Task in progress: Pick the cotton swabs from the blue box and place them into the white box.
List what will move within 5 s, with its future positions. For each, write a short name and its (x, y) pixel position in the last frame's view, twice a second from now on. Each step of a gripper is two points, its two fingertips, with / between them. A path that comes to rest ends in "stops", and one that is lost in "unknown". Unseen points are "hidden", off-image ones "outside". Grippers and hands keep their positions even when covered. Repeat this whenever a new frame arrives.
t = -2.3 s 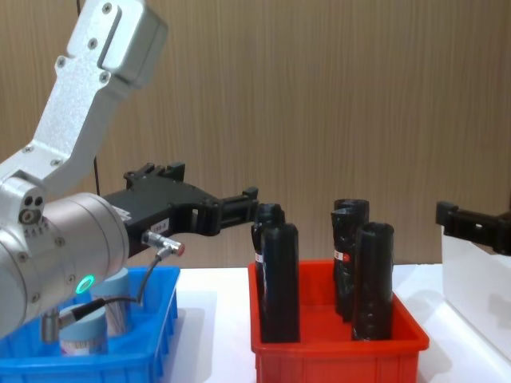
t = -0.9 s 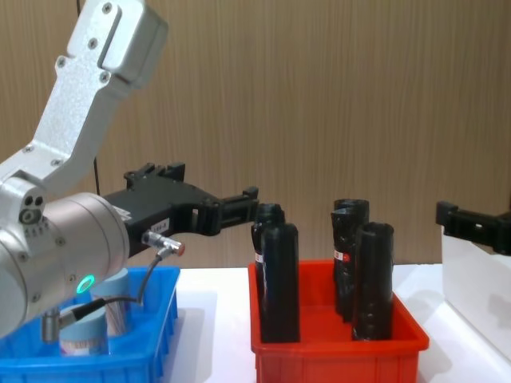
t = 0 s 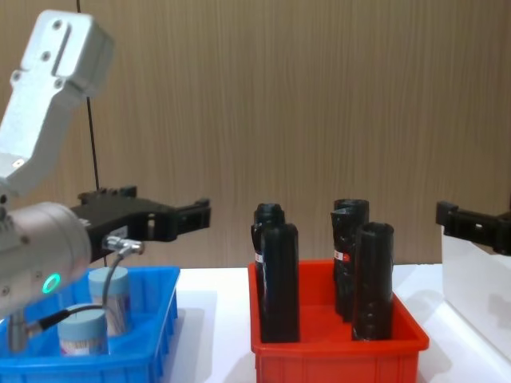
clear swab jar with blue lid: (84, 339) (84, 339) (84, 339) (84, 339) (84, 339) (84, 339) (84, 335) (91, 315) (133, 247) (184, 207) (223, 196)
left gripper: (129, 195)/(204, 211) (96, 226)/(169, 237) (67, 259)/(139, 266) (47, 291)/(120, 295) (45, 303)/(115, 306) (54, 306)/(112, 308) (61, 300)/(108, 302) (68, 272)/(115, 277) (109, 201)/(153, 206) (169, 162)/(204, 164) (213, 148)/(245, 151)

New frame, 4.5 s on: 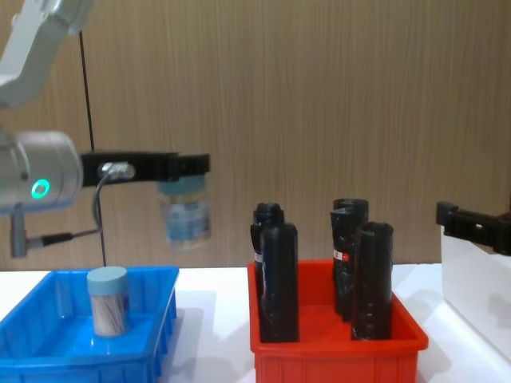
clear swab jar with blue lid: (184, 207) (223, 196) (262, 185) (301, 173) stops
left gripper: (169, 162)/(204, 164) (213, 148)/(245, 151) (256, 135)/(285, 138) (299, 121)/(326, 124) (302, 120)/(328, 124) stops
right gripper: (443, 214)/(509, 203) (438, 216)/(506, 204) (433, 219)/(502, 206) (428, 221)/(498, 207) (392, 222)/(457, 212) (360, 221)/(421, 214) (340, 213)/(399, 207) (320, 204)/(378, 199) (302, 198)/(358, 193) (286, 195)/(339, 190) (277, 193)/(326, 189)

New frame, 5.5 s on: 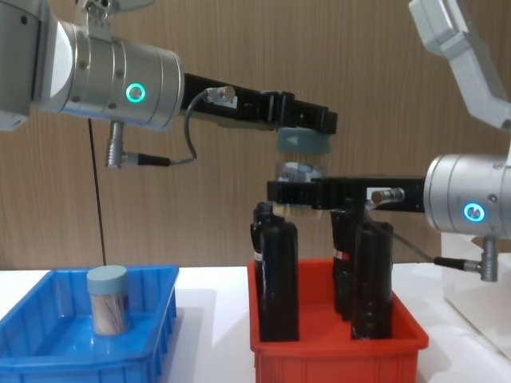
clear swab jar with blue lid: (301, 172) (300, 170) (302, 169) (326, 171) (378, 165) (435, 158) (480, 163) (509, 173) hidden hidden hidden
left gripper: (303, 119)/(331, 122) (293, 118)/(336, 122) (283, 118)/(339, 121) stops
right gripper: (273, 191)/(315, 188) (272, 188)/(313, 185) (274, 186)/(315, 183) (299, 189)/(339, 185) (350, 183)/(391, 180) (407, 175)/(448, 172) (460, 180)/(488, 177) (501, 192)/(509, 188) outside outside outside

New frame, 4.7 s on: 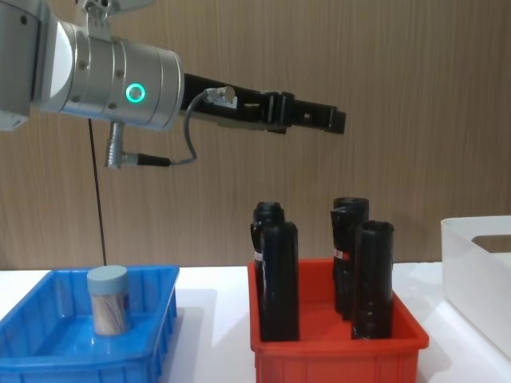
left gripper: (281, 118)/(340, 121) (281, 118)/(340, 121) (279, 120)/(339, 124) (254, 150)/(311, 159) (225, 161)/(288, 178) (196, 169)/(266, 192) (178, 173)/(252, 201) stops
right gripper: outside outside outside (504, 231)/(509, 219) (484, 225)/(509, 214) (459, 219)/(509, 207) (444, 214)/(509, 203) (438, 218)/(506, 207) (430, 226)/(498, 213) (411, 238)/(473, 228) (393, 250)/(447, 242)

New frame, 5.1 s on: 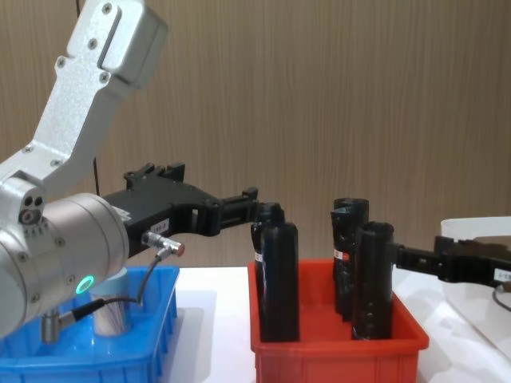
black garbage bag roll: (373, 282) (373, 282) (373, 282) (372, 282) (370, 281) (374, 255) (421, 213) (468, 171) (505, 137) hidden hidden
right gripper: (390, 253)/(442, 245) (376, 263)/(426, 253) (359, 266)/(406, 256) (349, 266)/(392, 256) (349, 260)/(385, 253) (355, 225)/(394, 219) (404, 181)/(436, 177) (453, 138)/(477, 134) (493, 103)/(509, 100) outside outside

